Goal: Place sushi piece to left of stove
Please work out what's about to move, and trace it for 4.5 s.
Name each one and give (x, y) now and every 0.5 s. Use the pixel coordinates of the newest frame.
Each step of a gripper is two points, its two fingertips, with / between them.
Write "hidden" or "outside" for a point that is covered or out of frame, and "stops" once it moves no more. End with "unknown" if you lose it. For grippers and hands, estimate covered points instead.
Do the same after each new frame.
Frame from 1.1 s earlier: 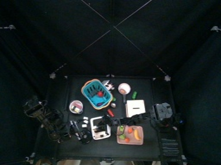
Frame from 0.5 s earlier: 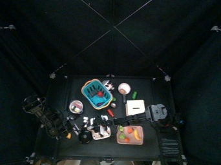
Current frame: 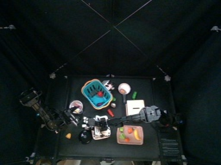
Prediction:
white sushi piece: (87, 127) hidden hidden hidden hidden hidden hidden hidden hidden (82, 129)
robot's right gripper: (88, 130)/(88, 126) (85, 131)/(86, 127) (83, 135)/(83, 130) (81, 135)/(81, 131) (81, 134)/(81, 129) (81, 132)/(81, 128) (82, 131)/(82, 127) (81, 132)/(81, 126) (81, 133)/(82, 125) (84, 134)/(84, 127)

